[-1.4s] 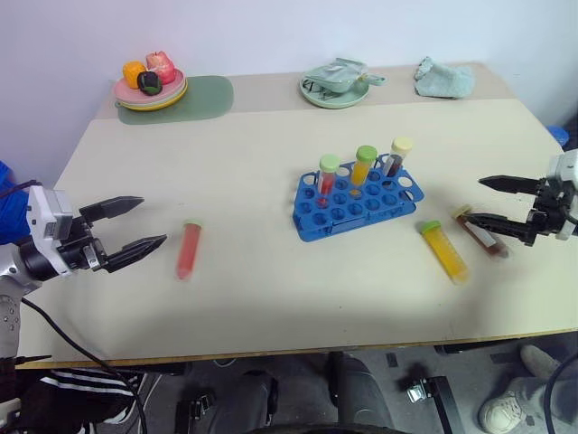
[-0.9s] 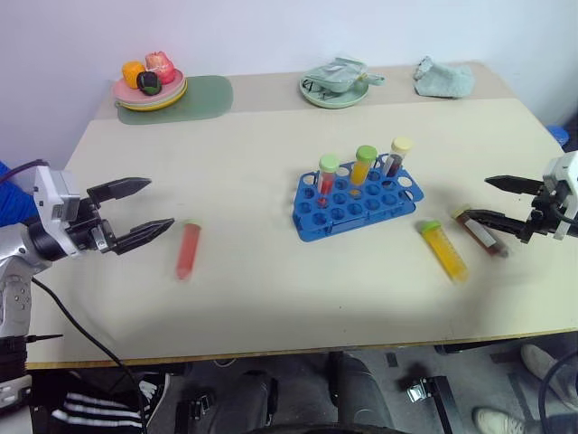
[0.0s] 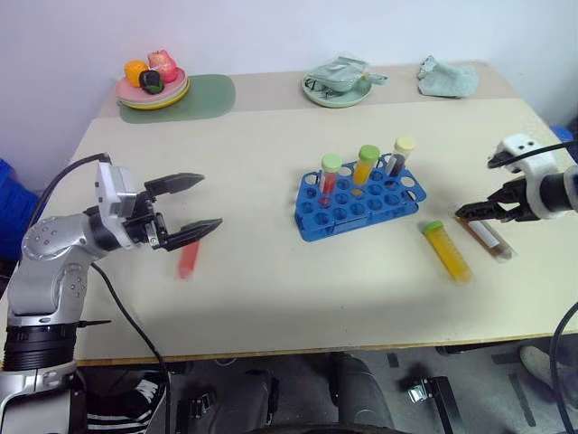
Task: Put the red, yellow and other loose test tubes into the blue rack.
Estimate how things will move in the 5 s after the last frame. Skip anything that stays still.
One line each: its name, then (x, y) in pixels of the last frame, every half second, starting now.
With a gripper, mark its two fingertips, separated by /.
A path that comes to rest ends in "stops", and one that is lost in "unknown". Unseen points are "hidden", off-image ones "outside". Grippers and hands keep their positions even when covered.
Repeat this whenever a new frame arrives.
brown test tube with cream cap: (485, 233) (484, 233) (482, 233) (484, 231) (465, 159) (441, 150) (416, 166) (414, 169) (415, 169) (415, 170) (410, 182)
left gripper: (205, 177)/(223, 220) (207, 184)/(226, 227) (210, 190)/(229, 234) (211, 194)/(231, 238) (207, 175)/(228, 219) (205, 164)/(225, 208) stops
right gripper: (487, 198)/(454, 213) (482, 209)/(459, 221) (478, 220)/(464, 229) (475, 226)/(469, 232) (469, 152)/(449, 157) (447, 145)/(425, 147) (424, 160)/(403, 162) (422, 164)/(401, 165) (423, 164)/(402, 165) (424, 165)/(402, 165) (428, 162)/(392, 171)

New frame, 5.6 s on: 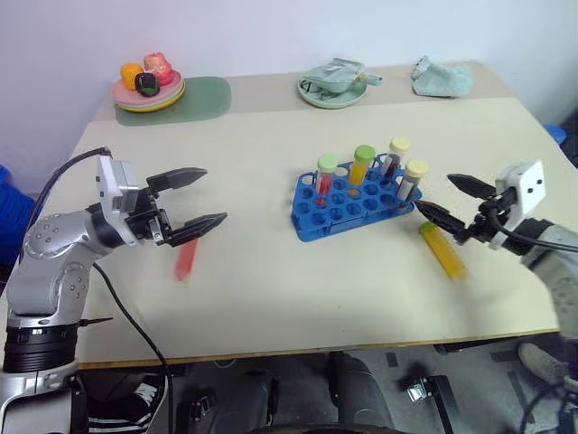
yellow test tube with green cap: (443, 250) (445, 252) (449, 253) (451, 254) (451, 254) (425, 269) (405, 167) (378, 179) (378, 182) (377, 191) (377, 196)
left gripper: (208, 171)/(228, 213) (216, 179)/(238, 221) (224, 186)/(247, 229) (228, 190)/(252, 233) (228, 190)/(252, 233) (225, 191)/(248, 233) (222, 180)/(244, 222) (219, 169)/(238, 213) (216, 171)/(234, 215) (214, 171)/(232, 215) (211, 173)/(230, 216)
right gripper: (446, 175)/(414, 202) (451, 200)/(423, 222) (451, 223)/(426, 238) (453, 247)/(432, 259) (451, 251)/(442, 259) (431, 261)/(416, 279) (412, 164)/(388, 174) (387, 179)/(366, 183) (387, 182)/(367, 185) (390, 178)/(355, 189) (398, 174)/(356, 193)

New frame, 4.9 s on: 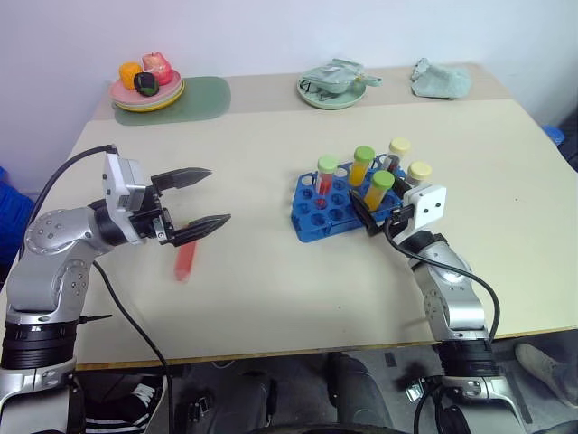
red test tube with light green cap: (186, 251) (188, 251) (191, 249) (191, 249) (191, 249) (190, 250) (188, 250) (188, 250) (193, 247) (237, 173) (282, 183)
left gripper: (212, 171)/(231, 215) (208, 179)/(227, 220) (179, 196)/(206, 228) (179, 214)/(200, 220) (171, 225)/(192, 226) (171, 239)/(199, 240) (171, 254)/(207, 254) (174, 259)/(208, 259) (193, 254)/(201, 254) (235, 180)/(248, 188) (279, 186)/(291, 197)
right gripper: (391, 176)/(348, 191) (423, 167)/(391, 204) (410, 197)/(409, 250) (390, 207)/(397, 262) (384, 207)/(390, 262) (382, 208)/(388, 262) (380, 208)/(386, 261) (380, 206)/(383, 259) (381, 199)/(382, 252) (399, 182)/(390, 228) (403, 179)/(391, 225)

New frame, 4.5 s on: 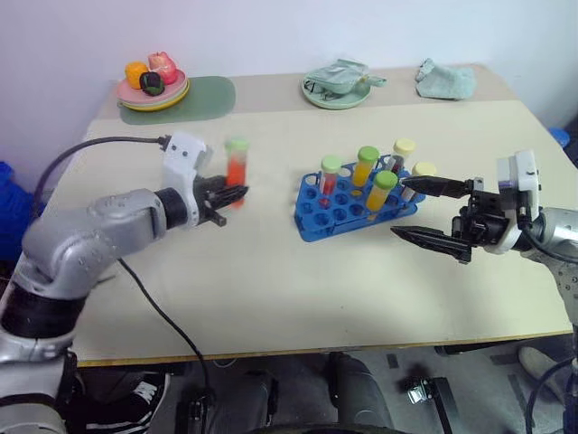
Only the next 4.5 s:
red test tube with light green cap: (237, 173) (282, 183) (327, 194) (363, 203) (359, 204) (355, 197) (353, 191) (354, 193) (355, 194) (353, 204)
left gripper: (235, 180)/(248, 188) (279, 186)/(291, 197) (323, 192)/(333, 206) (358, 196)/(367, 214) (352, 199)/(365, 217) (348, 197)/(362, 212) (345, 193)/(360, 206) (347, 195)/(361, 208) (348, 197)/(362, 210) (339, 190)/(364, 217)
right gripper: (399, 182)/(390, 228) (403, 179)/(391, 225) (406, 177)/(392, 221) (410, 175)/(393, 219) (411, 178)/(394, 221) (413, 178)/(395, 220) (414, 177)/(396, 219) (415, 175)/(397, 218) stops

